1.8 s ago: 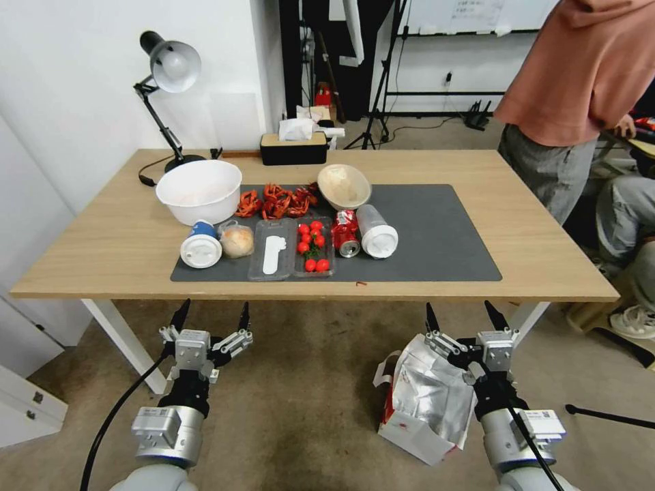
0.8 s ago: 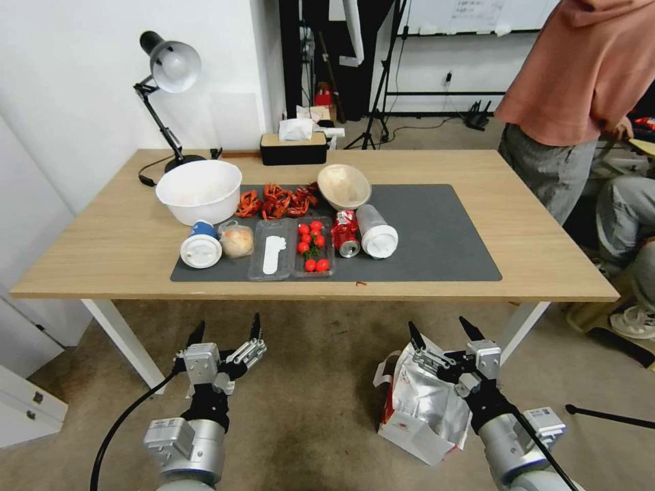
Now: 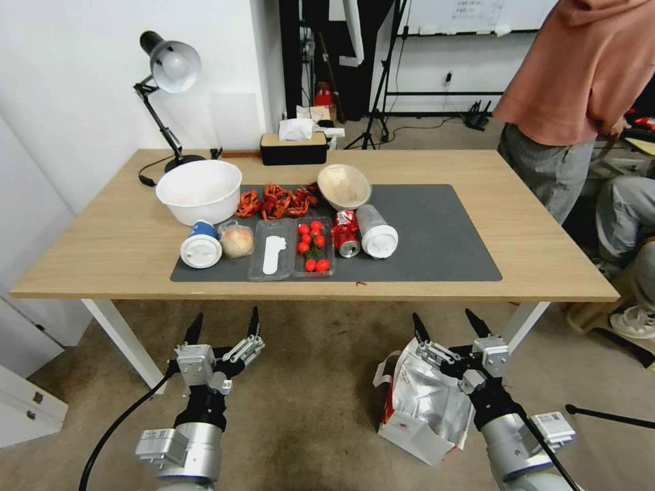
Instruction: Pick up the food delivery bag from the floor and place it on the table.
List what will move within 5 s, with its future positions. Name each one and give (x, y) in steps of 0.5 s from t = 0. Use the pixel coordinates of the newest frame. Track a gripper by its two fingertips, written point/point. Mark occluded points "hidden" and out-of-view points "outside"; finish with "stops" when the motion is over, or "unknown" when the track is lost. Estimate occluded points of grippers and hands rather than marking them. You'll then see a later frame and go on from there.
white and red insulated delivery bag: (427, 401) (427, 401) (428, 399) (430, 397) (432, 395) (434, 392) (436, 389) (438, 386) (440, 384) (442, 382) (444, 379)

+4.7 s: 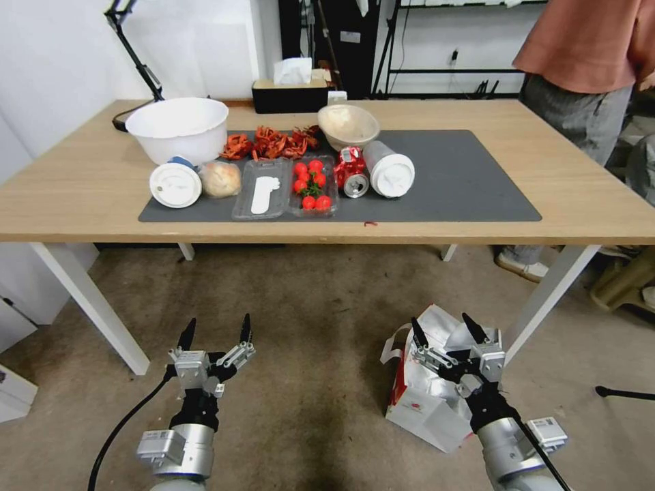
white and red insulated delivery bag: (443, 381) (445, 378) (447, 375) (449, 372) (452, 368) (454, 365) (457, 361) (459, 358) (462, 354) stops
robot's right gripper: (463, 315)/(414, 319) (461, 314)/(413, 319) (460, 315)/(412, 320) (460, 316)/(412, 321) (460, 316)/(412, 321) (461, 316)/(413, 321) (463, 315)/(415, 320) (463, 314)/(414, 320) (462, 315)/(414, 320) (461, 316)/(413, 321) (478, 305)/(428, 308)

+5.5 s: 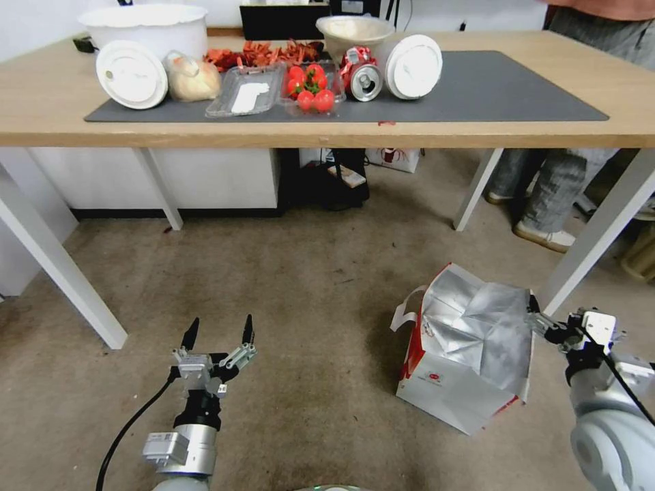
white and red insulated delivery bag: (465, 350) (465, 350) (465, 350) (465, 350) (465, 350) (466, 350) (466, 351) (456, 348) (436, 356) (432, 375) (440, 399)
robot's left gripper: (200, 318)/(251, 315) (200, 321)/(250, 318) (197, 321)/(248, 317) (195, 321)/(246, 316) (194, 321)/(245, 316) (192, 319)/(243, 314) (189, 317)/(241, 312) stops
robot's right gripper: (591, 308)/(530, 295) (569, 324)/(516, 313) (553, 343)/(501, 333) (545, 350)/(494, 340) (541, 355)/(494, 344) (525, 354)/(504, 348) (513, 351)/(513, 351) (496, 322)/(496, 322) (458, 293)/(458, 293) (444, 295)/(444, 295) (438, 305)/(438, 305)

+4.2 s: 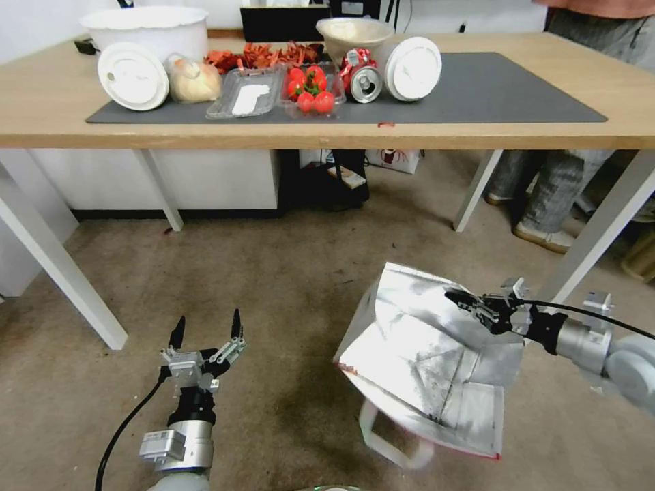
white and red insulated delivery bag: (428, 360) (435, 384) (437, 396) (431, 392) (431, 396) (430, 400) (429, 403) (428, 405) (427, 406) stops
robot's right gripper: (447, 297)/(447, 297) (442, 302)/(442, 302) (437, 299)/(437, 299) (435, 293)/(435, 293) (433, 299)/(433, 299) (430, 305)/(430, 305) (428, 310)/(428, 310) (427, 311)/(427, 311) (426, 312)/(426, 312) stops

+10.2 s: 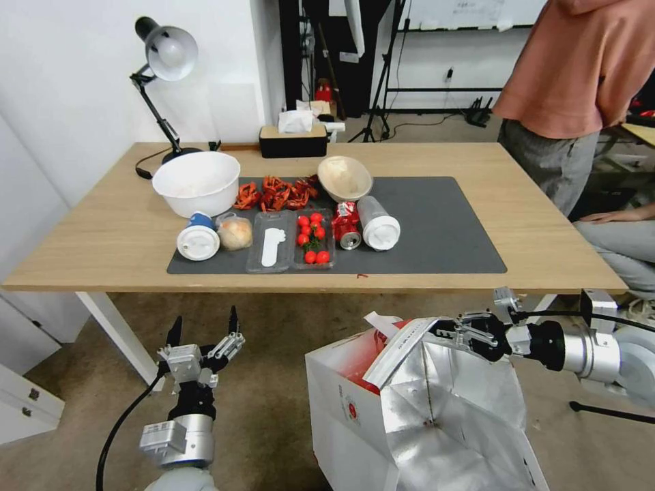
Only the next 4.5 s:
white and red insulated delivery bag: (420, 412) (420, 412) (423, 412) (426, 412) (430, 411) (432, 394) (434, 378) (434, 332) (455, 226) (484, 163)
robot's left gripper: (183, 316)/(234, 307) (183, 316)/(234, 306) (184, 318)/(235, 308) (182, 319)/(233, 308) (177, 317)/(229, 306) (172, 315)/(224, 303) stops
robot's right gripper: (419, 324)/(419, 325) (419, 324)/(419, 325) (418, 326)/(418, 327) (419, 330)/(419, 330) (430, 317)/(430, 317) (436, 292)/(436, 293) (441, 266)/(441, 266) (455, 204)/(455, 204) (511, 88)/(511, 88) (571, 62)/(571, 61)

